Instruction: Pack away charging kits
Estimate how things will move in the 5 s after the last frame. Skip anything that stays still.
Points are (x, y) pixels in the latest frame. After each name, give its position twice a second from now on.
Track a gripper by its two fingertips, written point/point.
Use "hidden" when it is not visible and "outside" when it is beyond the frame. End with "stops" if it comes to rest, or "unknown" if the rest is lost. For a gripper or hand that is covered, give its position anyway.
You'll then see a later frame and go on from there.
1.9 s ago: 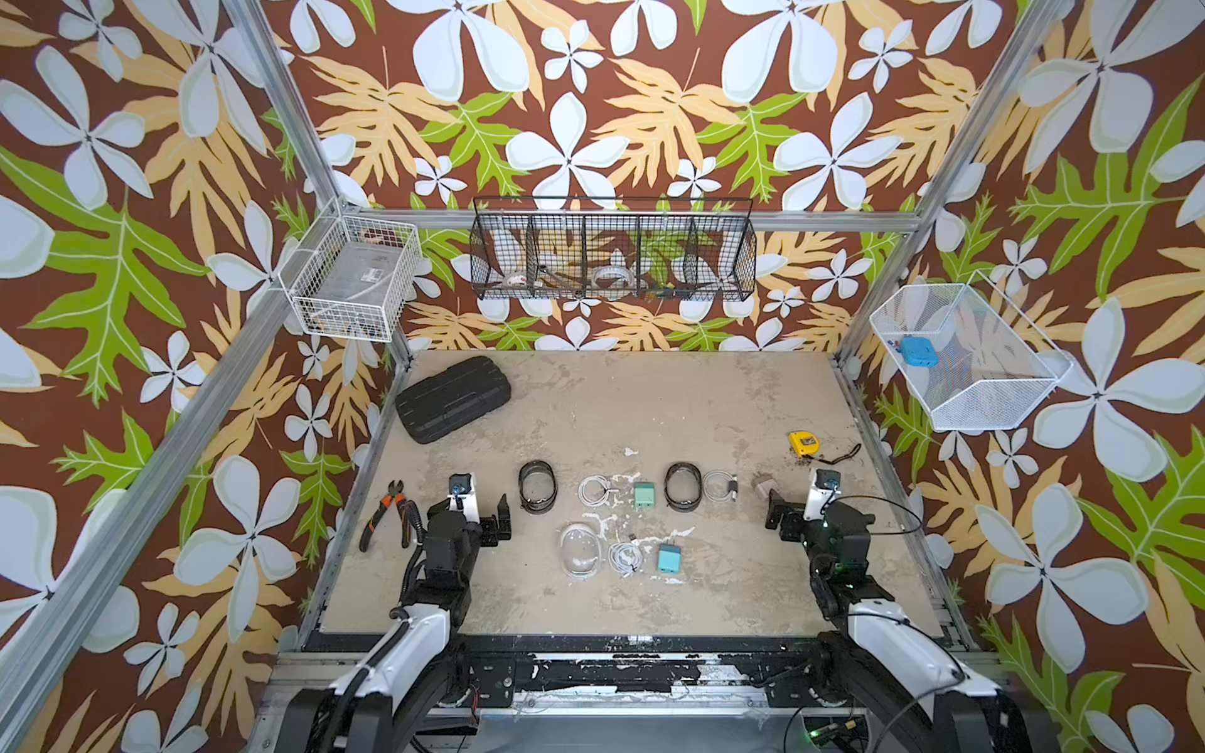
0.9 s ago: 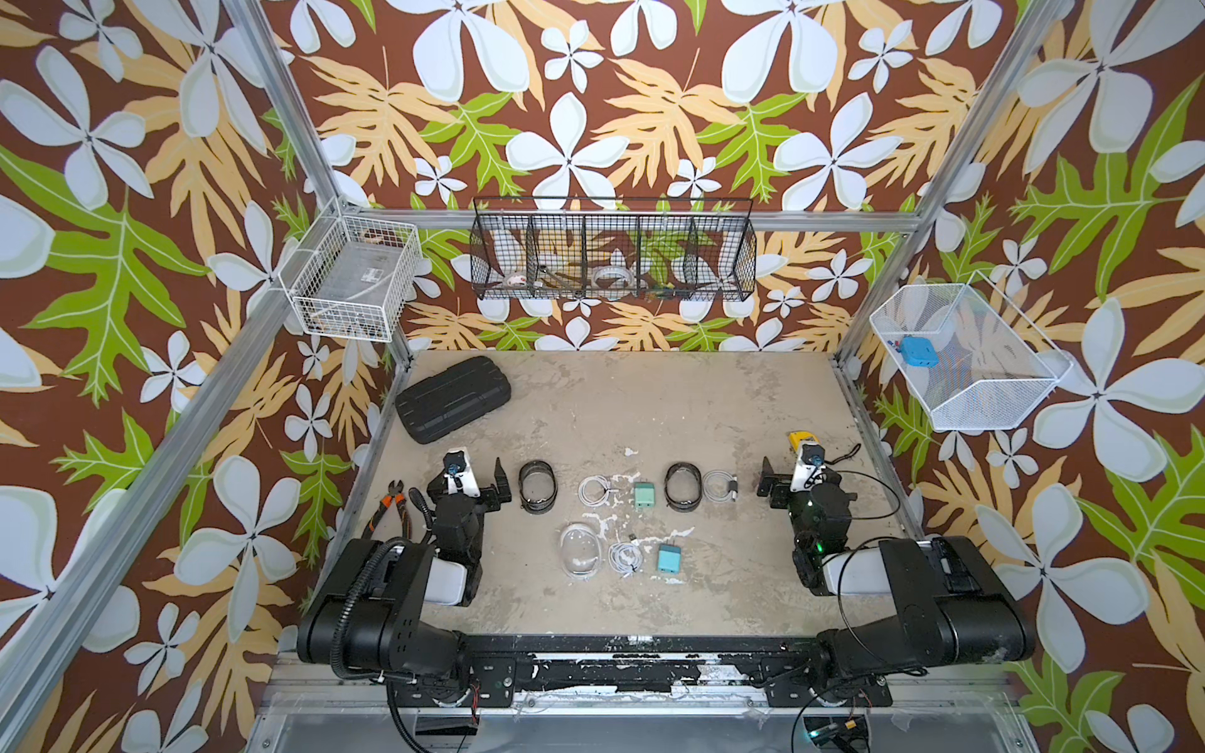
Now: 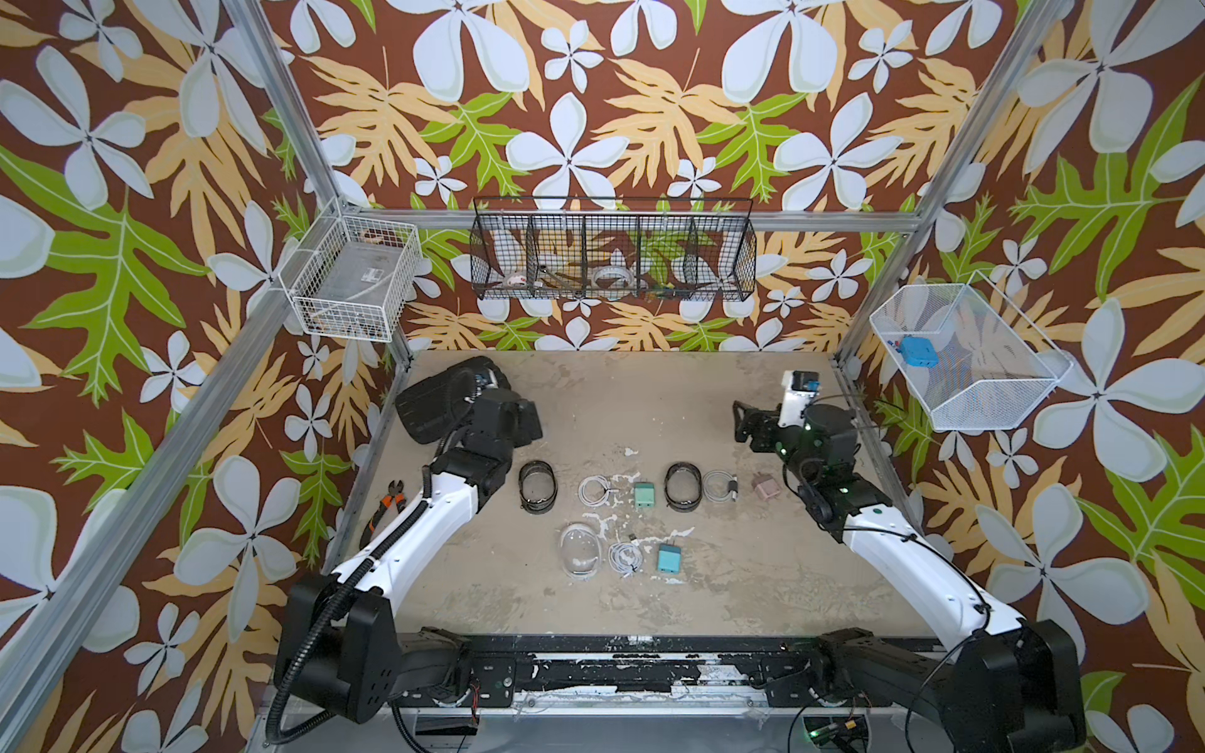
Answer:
black-rimmed clear zip pouch: (539, 486) (539, 486) (536, 488) (531, 493) (525, 499) (520, 502) (518, 503) (524, 501) (534, 504) (543, 500) (546, 496)
robot's left gripper: (478, 420)/(525, 408) (526, 484)/(568, 481) (524, 476)/(557, 474) (521, 483)/(551, 482) (514, 494)/(545, 493) (522, 499)/(539, 499) (529, 501)/(531, 501) (530, 492)/(532, 493) (544, 500)/(546, 500) (550, 490)/(552, 490) (552, 486)/(554, 486)
robot's right gripper: (737, 404)/(779, 406) (696, 446)/(730, 444) (691, 448)/(723, 446) (687, 453)/(718, 451) (686, 454)/(716, 452) (686, 453)/(716, 452) (686, 452)/(716, 451) (679, 448)/(700, 445) (610, 476)/(624, 470) (592, 486)/(610, 476) (600, 486)/(611, 480)

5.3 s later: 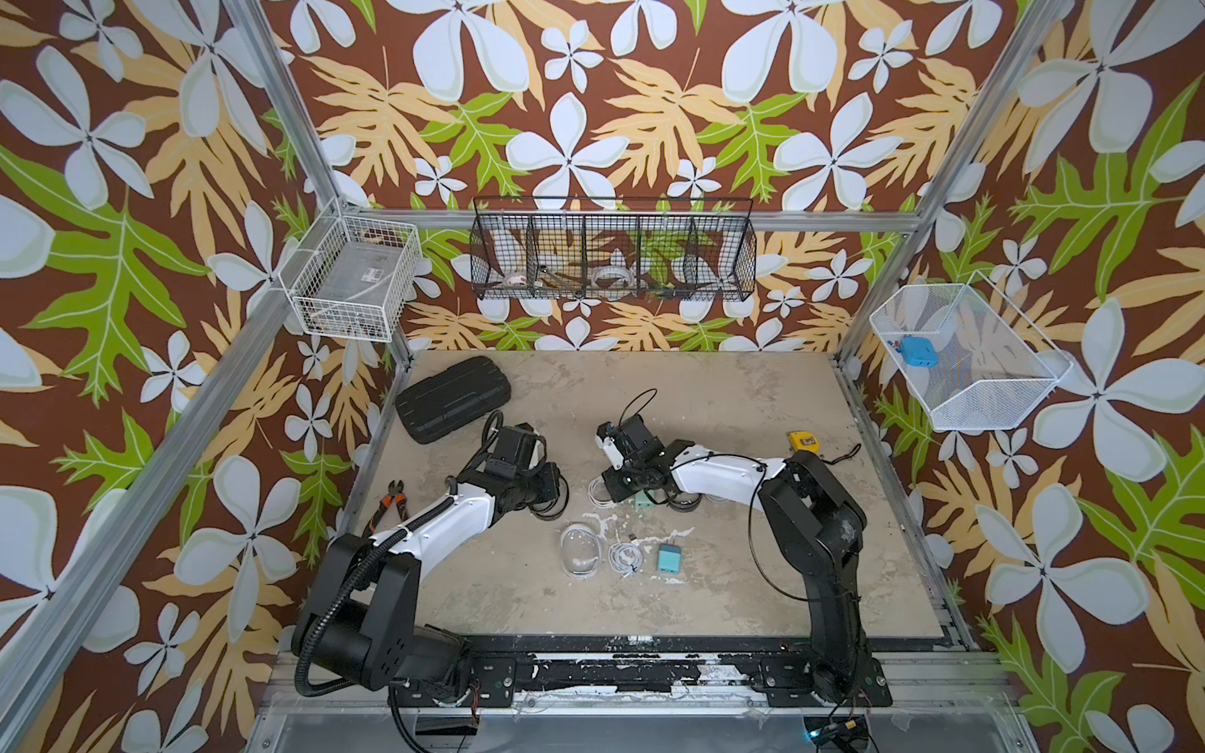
black-rimmed clear zip pouch: (548, 493) (559, 489) (572, 488) (582, 488) stops
coiled white cable: (602, 489) (599, 473) (593, 491) (589, 491) stops
robot's left gripper: (554, 484)/(555, 484) (564, 478)/(566, 478) (571, 478)/(572, 477) (579, 480)/(580, 479) (579, 477)/(580, 477) (581, 480)/(582, 479) (583, 484)/(584, 483) (583, 484)/(584, 483) (580, 477)/(581, 477) stops
robot's right gripper: (610, 483)/(611, 482) (606, 465)/(607, 465) (600, 484)/(601, 484) (587, 477)/(587, 476) (593, 474)/(593, 474) (586, 477)/(587, 477) (577, 481)/(577, 481) (569, 482)/(573, 483) (573, 479)/(590, 481) (594, 468)/(618, 466) (628, 493)/(660, 488)

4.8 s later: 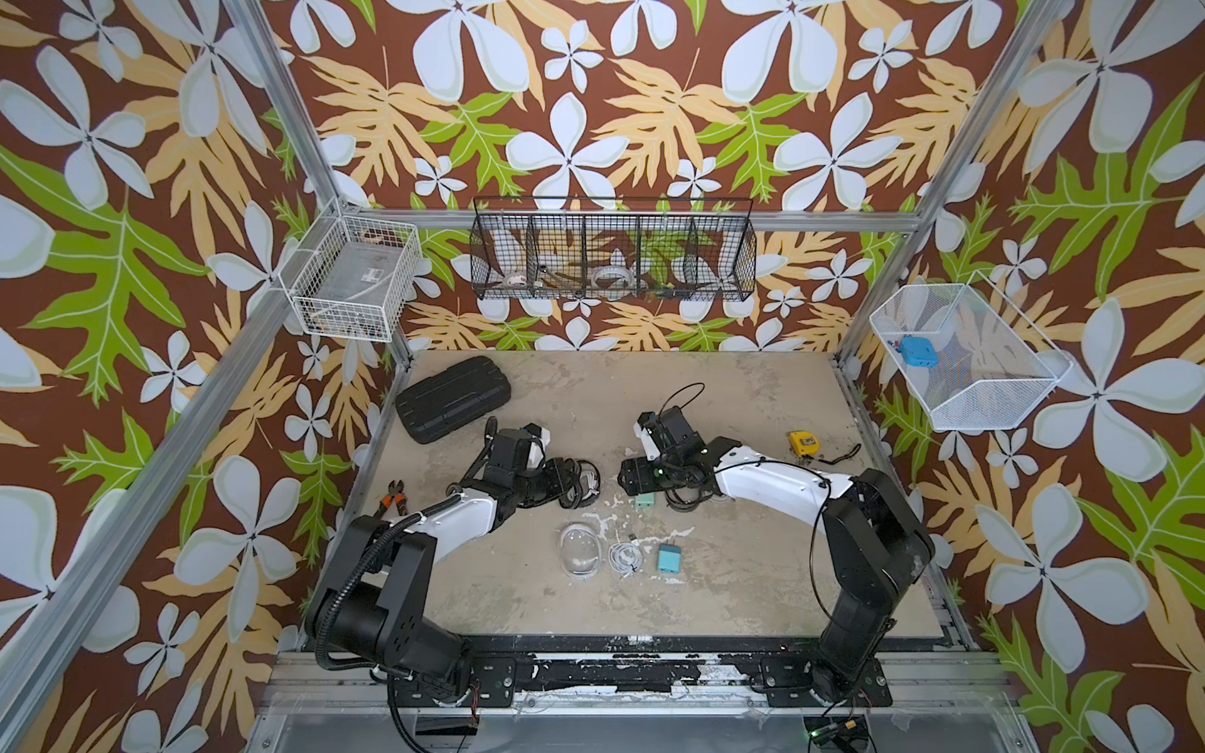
mint green charger: (644, 493) hidden hidden (616, 474) (607, 489) (603, 496) (598, 499) stops
robot's left gripper: (576, 479)/(577, 478) (575, 470)/(576, 469) (575, 472)/(577, 472) (582, 475)/(583, 475) (588, 472)/(589, 472) (588, 476)/(589, 476) (589, 478)/(590, 477) (590, 481)/(591, 480) (577, 479)/(592, 470) (561, 490)/(576, 482) (560, 500)/(578, 489)
robot's right gripper: (619, 480)/(651, 475) (626, 492)/(656, 488) (632, 491)/(644, 490) (618, 478)/(630, 476) (594, 484)/(605, 484) (579, 484)/(599, 484) (594, 494)/(609, 493) (591, 499)/(599, 500) (601, 480)/(619, 478) (590, 486)/(601, 484) (603, 496)/(604, 496)

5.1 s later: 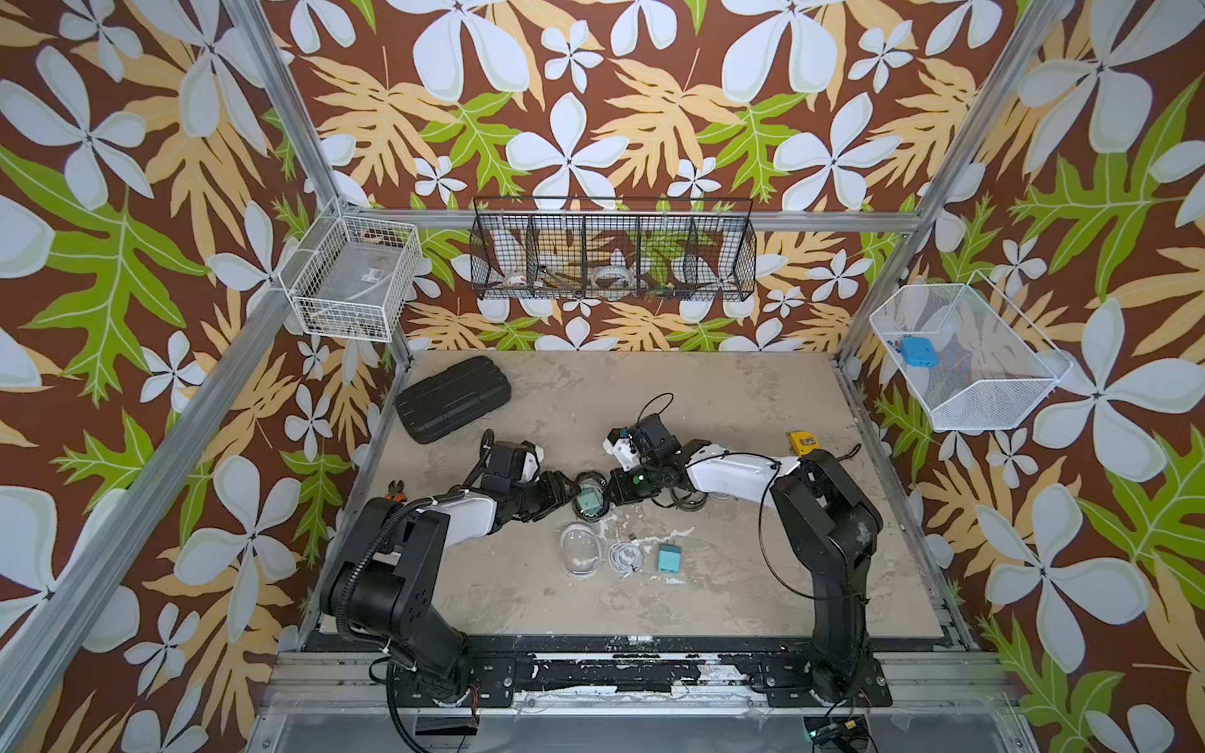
black-rimmed clear zip pouch: (591, 495) (591, 493) (591, 491) (594, 490) (594, 489) (592, 483) (587, 463) (599, 435) (602, 431) stops
coiled white cable: (591, 497) (591, 495) (591, 493) (594, 492) (594, 491) (592, 485) (589, 465) (601, 439) (604, 435) stops
mint green charger: (589, 501) (589, 501) (591, 499) (595, 498) (596, 496) (593, 490) (586, 465) (601, 441) (608, 437) stops
robot's left gripper: (562, 501)/(580, 490) (573, 503)/(590, 490) (581, 501)/(596, 489) (591, 501)/(599, 493) (592, 496)/(600, 487) (592, 492)/(598, 485) (588, 470)/(593, 461) (602, 443)/(605, 431) (610, 440)/(613, 427) stops
robot's right gripper: (605, 497)/(605, 497) (603, 495)/(604, 495) (602, 494)/(602, 494) (604, 492)/(604, 492) (604, 487)/(605, 487) (602, 489)/(605, 488) (611, 473)/(621, 468) (596, 466)/(608, 459) (600, 458)/(611, 453) (602, 455)/(612, 451) (605, 450)/(614, 448)

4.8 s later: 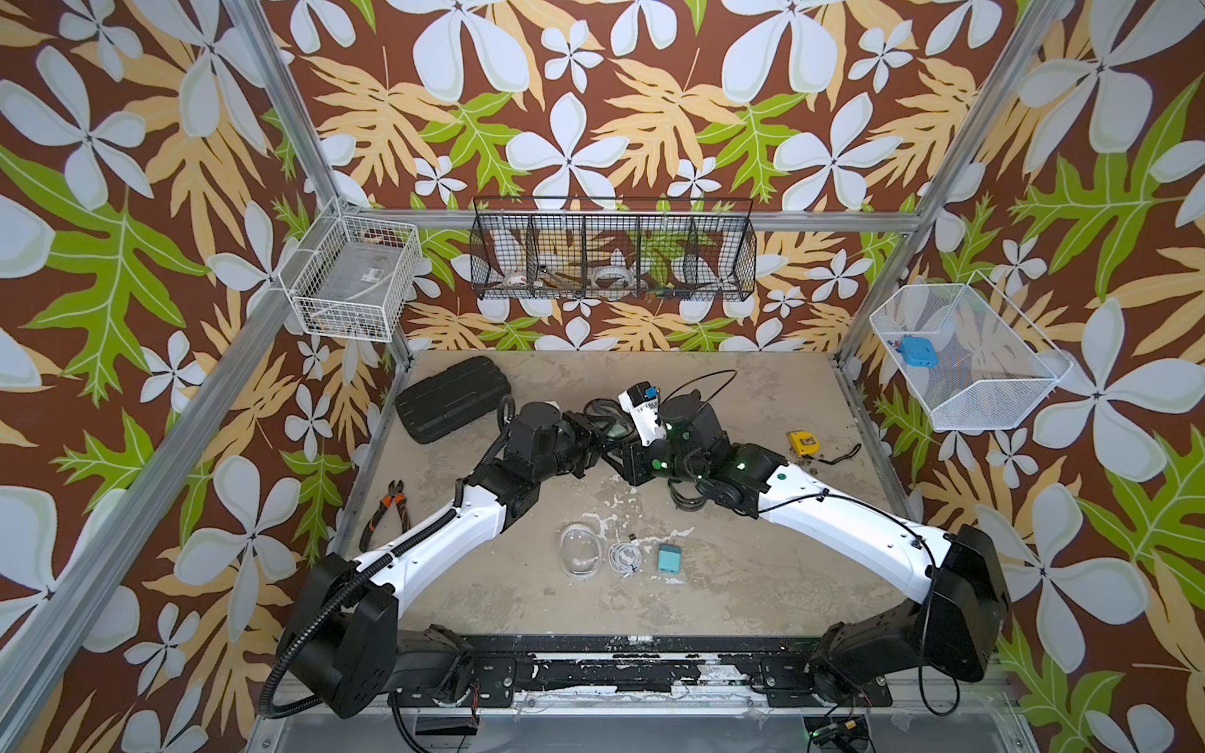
black-rimmed clear zip pouch: (604, 425) (608, 424) (614, 421) (618, 420) (624, 422) (628, 429) (631, 449) (630, 481) (647, 500) (650, 506) (647, 481)
coiled white cable: (606, 429) hidden (619, 425) (622, 425) (628, 428) (631, 433) (634, 449) (634, 477) (651, 496) (654, 502) (649, 479)
mint green charger: (612, 431) hidden (623, 427) (624, 427) (630, 430) (630, 439) (628, 455) (623, 487) (638, 507) (639, 512) (637, 485)
robot's left gripper: (612, 434)/(616, 422) (614, 435)/(619, 422) (615, 429)/(619, 416) (621, 432)/(626, 420) (625, 435)/(631, 423) (630, 437)/(638, 428) (633, 461)/(640, 458) (627, 493)/(634, 497) (652, 506)/(658, 513) (652, 507)/(657, 514) (628, 496)/(637, 507)
robot's right gripper: (602, 452)/(613, 448) (609, 451)/(617, 449) (615, 446)/(615, 445) (624, 449)/(625, 449) (648, 446)/(649, 445) (654, 432)/(655, 432) (651, 430)/(652, 430) (678, 432)/(698, 418) (658, 472)/(667, 453) (655, 496)/(657, 490) (654, 483)/(654, 483)

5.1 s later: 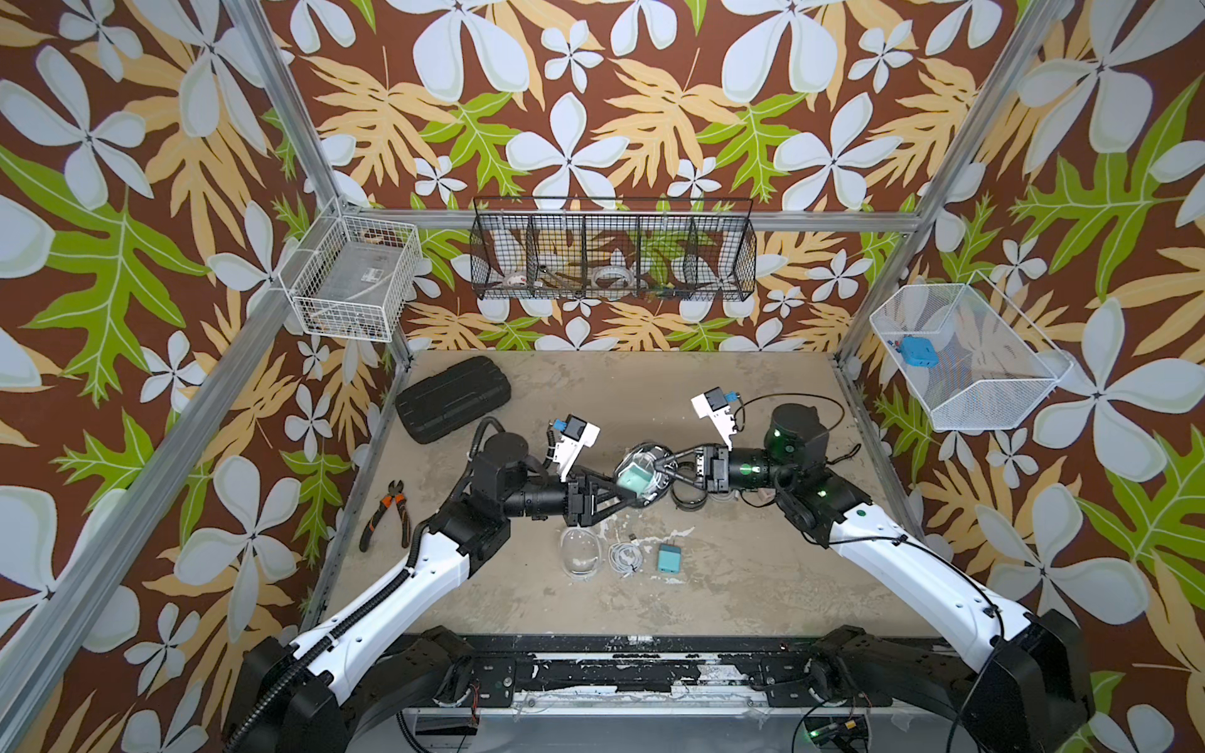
black-rimmed clear zip pouch: (646, 474) (648, 410) (653, 395) (645, 406) (641, 415) (640, 424) (636, 431) (638, 429) (637, 429) (638, 430) (636, 442)
coiled white cable: (648, 473) (650, 412) (655, 397) (647, 407) (643, 416) (642, 425) (638, 433) (640, 431) (639, 431) (640, 432) (639, 442)
mint green charger: (636, 478) (636, 407) (642, 392) (633, 400) (627, 408) (625, 416) (621, 424) (623, 422) (622, 420) (623, 423) (621, 437)
robot's left gripper: (626, 489)/(635, 498) (617, 430)/(621, 439) (620, 429)/(626, 431) (640, 411)/(645, 411) (636, 406)/(637, 405) (636, 421)/(638, 416) (634, 432)/(635, 424) (635, 430)/(637, 422) (635, 430)/(637, 421) (635, 430)/(637, 421) (637, 447)/(639, 440)
robot's right gripper: (655, 466)/(655, 466) (661, 409)/(661, 410) (670, 394)/(669, 394) (656, 406)/(656, 407) (656, 416)/(656, 421) (682, 428)/(693, 425) (660, 456)/(671, 446) (654, 460)/(665, 450) (650, 460)/(660, 451) (667, 446)/(668, 446) (672, 433)/(673, 432)

